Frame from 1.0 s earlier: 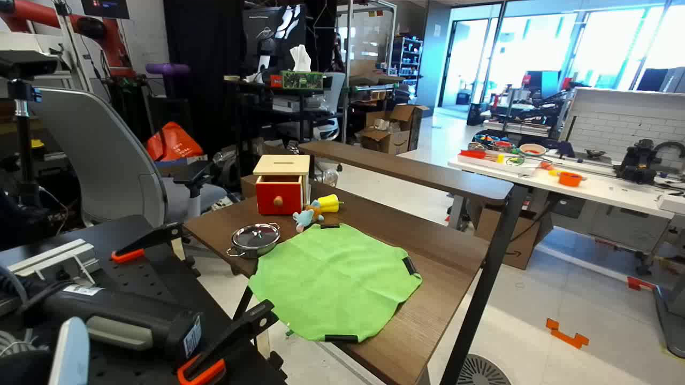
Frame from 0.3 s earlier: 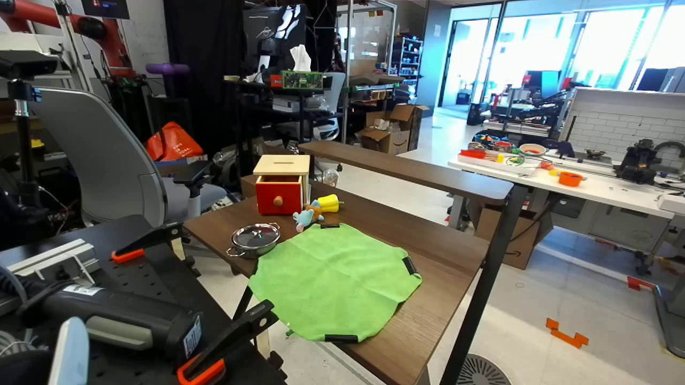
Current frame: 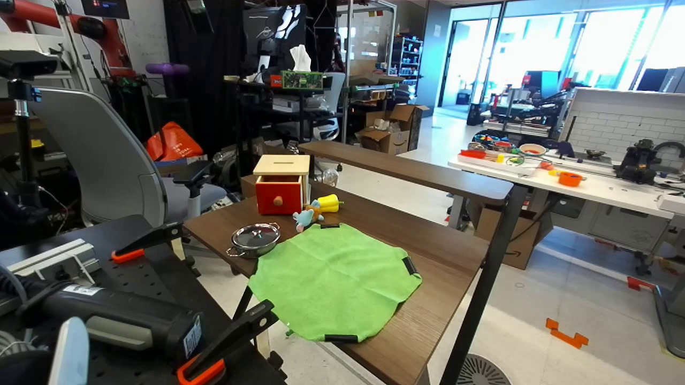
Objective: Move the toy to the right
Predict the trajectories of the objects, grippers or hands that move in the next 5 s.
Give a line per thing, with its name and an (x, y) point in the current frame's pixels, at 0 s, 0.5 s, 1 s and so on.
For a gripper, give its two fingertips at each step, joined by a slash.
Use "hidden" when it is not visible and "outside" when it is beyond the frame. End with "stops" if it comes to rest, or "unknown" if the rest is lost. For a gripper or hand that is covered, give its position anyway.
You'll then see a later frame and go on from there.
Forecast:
gripper: (209, 35)/(201, 32) (262, 114)/(250, 98) (297, 165)/(286, 145) (317, 191)/(307, 170) (322, 206)/(312, 184) (318, 227)/(310, 205) (311, 227)/(306, 213) (313, 221)/(312, 220) (316, 222)/(316, 220) (317, 227)/(311, 213) (317, 227)/(309, 206)

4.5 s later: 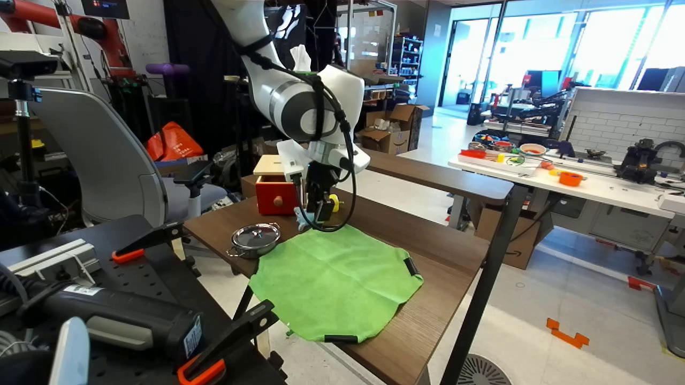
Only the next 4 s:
light blue plush toy: (308, 218) (309, 217) (310, 216) (313, 210) (326, 187) (384, 194) (420, 215) (432, 242) (442, 266)
gripper: (317, 228)/(311, 212) (316, 226)/(309, 206) (315, 222)/(311, 214) (317, 214)/(317, 212) (329, 190)/(329, 189) (396, 189)/(395, 187) (437, 216)/(437, 215) (449, 253)/(448, 251) (451, 264)/(451, 252)

